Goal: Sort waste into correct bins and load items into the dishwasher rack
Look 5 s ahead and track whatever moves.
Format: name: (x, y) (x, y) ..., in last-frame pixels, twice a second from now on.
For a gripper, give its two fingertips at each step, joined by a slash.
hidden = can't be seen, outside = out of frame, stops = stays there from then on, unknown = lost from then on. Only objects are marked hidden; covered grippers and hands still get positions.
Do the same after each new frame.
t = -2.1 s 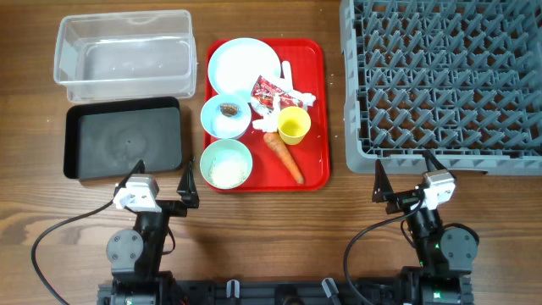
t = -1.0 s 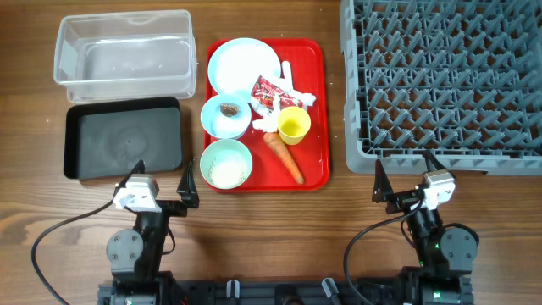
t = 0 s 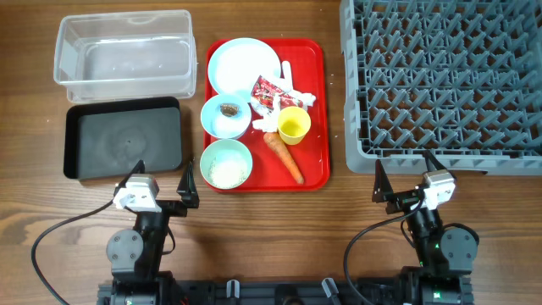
robot's left gripper: (143, 161)/(187, 163) (143, 161)/(187, 163) (143, 161)/(187, 163) (143, 161)/(187, 163) (143, 161)/(187, 163) (143, 161)/(187, 163) (143, 161)/(187, 163) (143, 161)/(187, 163) (143, 161)/(187, 163) (147, 155)/(191, 161) (172, 90)/(217, 93)
robot's right gripper: (378, 161)/(424, 151) (378, 161)/(424, 151) (378, 161)/(424, 151) (378, 161)/(424, 151) (378, 161)/(424, 151) (378, 161)/(424, 151) (378, 161)/(424, 151) (378, 161)/(424, 151) (378, 160)/(424, 150) (373, 162)/(422, 136) (368, 93)/(406, 71)

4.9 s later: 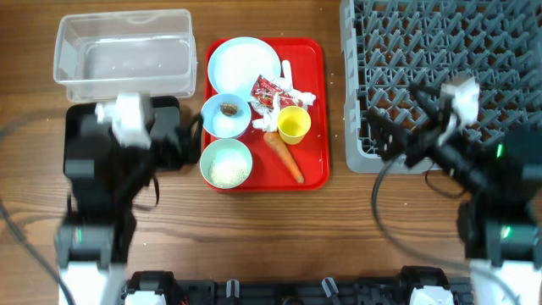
light blue bowl: (226, 116) (226, 116) (226, 116) (226, 116) (225, 121) (223, 110) (163, 114) (139, 117) (133, 118) (135, 114) (164, 109)
brown food scrap: (229, 109) hidden hidden hidden hidden hidden (141, 118) hidden hidden hidden (121, 140)
robot's left gripper: (158, 110)/(202, 113) (212, 73)/(254, 73) (241, 109)/(270, 112) (243, 121)/(261, 123) (249, 125)/(250, 125) (247, 101)/(247, 101) (170, 95)/(170, 95) (143, 103)/(143, 103) (125, 98)/(125, 98) (122, 101)/(122, 101) (168, 92)/(168, 92)
robot's right gripper: (368, 108)/(407, 82) (369, 64)/(405, 49) (365, 69)/(398, 62) (367, 69)/(401, 64) (367, 69)/(401, 64) (368, 68)/(403, 63) (370, 68)/(406, 64) (369, 72)/(405, 69) (369, 74)/(404, 74) (369, 73)/(404, 76) (374, 71)/(410, 74)

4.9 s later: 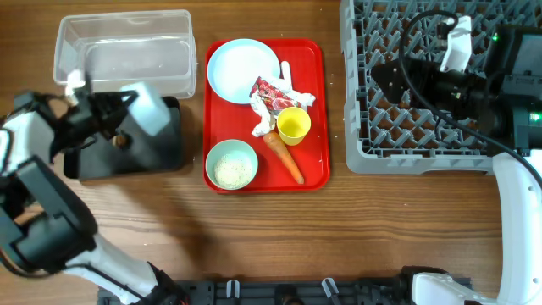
light blue bowl: (147, 108) (233, 113) hidden hidden hidden hidden (227, 123) stops
mint green bowl: (231, 164) (231, 164) (231, 164) (231, 164) (232, 160) (232, 155) (231, 154) (197, 147) (157, 126) (143, 114) (141, 116)
white rice: (231, 172) (231, 172) (231, 172) (231, 172) (231, 167) (231, 162) (229, 160) (194, 154) (153, 136) (141, 137) (142, 146)
robot's left gripper: (139, 94)/(139, 94) (259, 113)/(259, 113) (235, 120)/(264, 129) (244, 141)/(271, 150) (253, 175)/(264, 178) (256, 166)/(256, 167) (253, 148)/(253, 148) (231, 141)/(231, 141) (154, 107)/(154, 107) (145, 103)/(145, 102) (128, 100)/(128, 100)
robot's right gripper: (373, 71)/(409, 74) (375, 70)/(413, 74) (376, 71)/(413, 74) (375, 73)/(413, 77) (375, 74)/(412, 78) (375, 74)/(412, 79) (375, 75)/(412, 79) (375, 76)/(412, 81) (375, 77)/(412, 81) (375, 78)/(412, 82) (374, 80)/(411, 86)

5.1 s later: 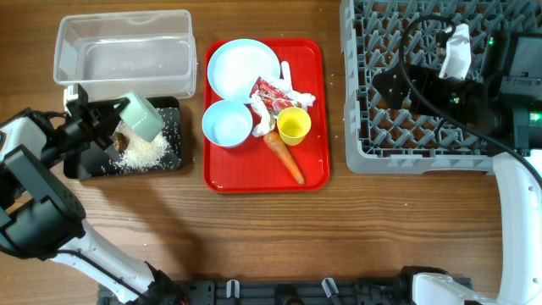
mint green bowl: (141, 116) (196, 115) (237, 153) (231, 160) (234, 162) stops
orange carrot: (284, 157) (284, 157) (284, 157) (284, 157) (284, 157) (284, 157) (284, 157) (284, 158) (285, 158) (233, 154) (181, 149)
robot's left gripper: (129, 101)/(129, 101) (164, 94)/(164, 94) (265, 160)/(265, 160) (256, 169)/(256, 169) (253, 169)/(263, 171) (255, 134)/(286, 141) (280, 132)/(300, 136) (275, 155)/(295, 155) (282, 156)/(285, 156) (277, 134)/(280, 134) (178, 119)/(181, 117)
robot's right gripper: (374, 80)/(411, 86) (378, 79)/(417, 85) (379, 78)/(418, 85) (380, 79)/(419, 86) (382, 80)/(422, 88) stops

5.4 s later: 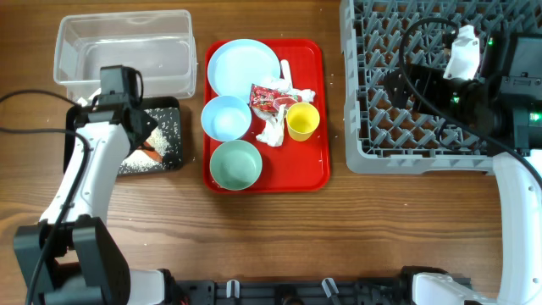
yellow cup: (302, 121) (302, 121) (302, 121) (302, 121) (302, 121) (302, 121) (303, 109) (303, 98) (303, 91) (315, 89) (340, 84)
robot's left gripper: (130, 137)/(133, 135) (128, 146)/(131, 143) (121, 149)/(137, 134) (185, 84)/(216, 79) (268, 91)/(300, 98) (285, 112)/(296, 114) (291, 117)/(291, 117) (281, 70)/(281, 70) (288, 84)/(288, 84) (288, 83)/(288, 83) (286, 80)/(289, 83)
robot's right gripper: (385, 80)/(426, 88) (384, 81)/(425, 89) (384, 82)/(425, 90) (384, 82)/(425, 90) (384, 82)/(425, 90) (384, 82)/(425, 90) (384, 84)/(425, 92) (361, 73)/(392, 60) (320, 106)/(317, 76) (301, 105)/(303, 87) (305, 101)/(313, 87)

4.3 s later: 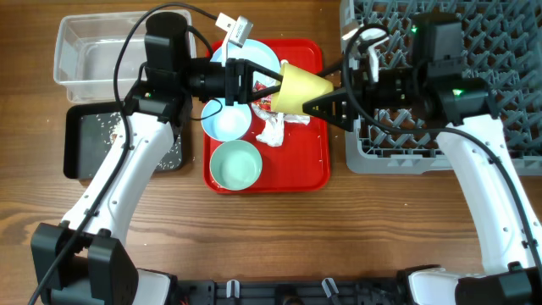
yellow cup: (303, 91) (328, 86) (353, 82) (412, 116) (451, 140) (445, 139) (440, 137) stops
red snack wrapper: (279, 103) (279, 103) (279, 103) (279, 103) (279, 103) (279, 103) (279, 103) (279, 103) (279, 103) (281, 111) (283, 120)
robot's left gripper: (288, 83)/(288, 84) (287, 82)/(289, 84) (278, 82)/(285, 81) (245, 95)/(256, 91) (237, 93)/(252, 89) (236, 96)/(252, 91) (236, 96)/(252, 91) (268, 107)/(299, 117) (263, 120)/(292, 131) (274, 136)/(274, 136) (256, 45)/(257, 45)
robot's right gripper: (304, 108)/(305, 84) (300, 102)/(305, 86) (351, 90)/(367, 86) (415, 123)/(445, 133) (448, 129)/(475, 145) (438, 127)/(466, 144) (433, 123)/(471, 148) (448, 100)/(490, 126) stops

